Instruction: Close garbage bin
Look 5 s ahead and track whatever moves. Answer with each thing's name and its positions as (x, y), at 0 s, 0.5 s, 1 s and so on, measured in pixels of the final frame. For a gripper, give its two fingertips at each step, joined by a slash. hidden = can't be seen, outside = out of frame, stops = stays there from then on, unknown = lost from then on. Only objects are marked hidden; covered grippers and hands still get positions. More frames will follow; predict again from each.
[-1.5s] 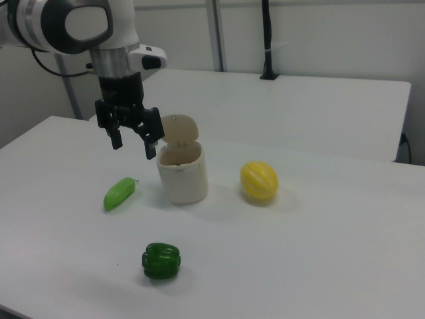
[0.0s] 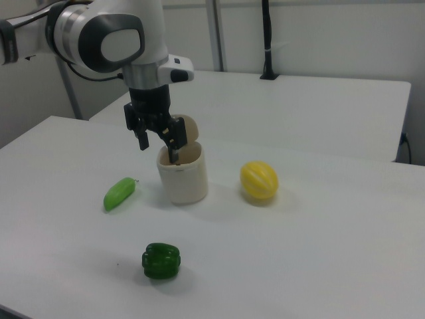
beige garbage bin lid: (178, 130) (178, 130) (178, 130) (178, 130) (178, 133) (178, 138) (178, 143) (179, 147) (180, 152) stops
gripper: (174, 160)/(146, 148) (160, 150)/(155, 148) (158, 127)/(157, 127) (160, 110)/(160, 110) (173, 98)/(173, 98) (177, 116)/(177, 116) (180, 136)/(179, 136) (178, 157)/(178, 157) (179, 159)/(178, 159) (180, 155)/(179, 155) (159, 154)/(158, 153)

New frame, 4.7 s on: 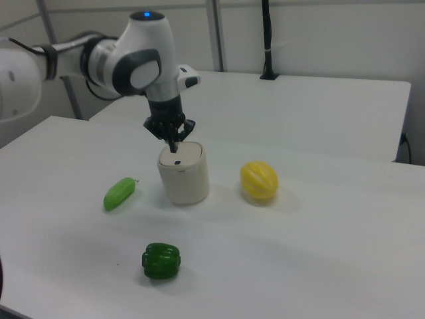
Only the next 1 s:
gripper: (176, 151)/(175, 151) (150, 159)/(145, 158) (138, 168)/(109, 158)

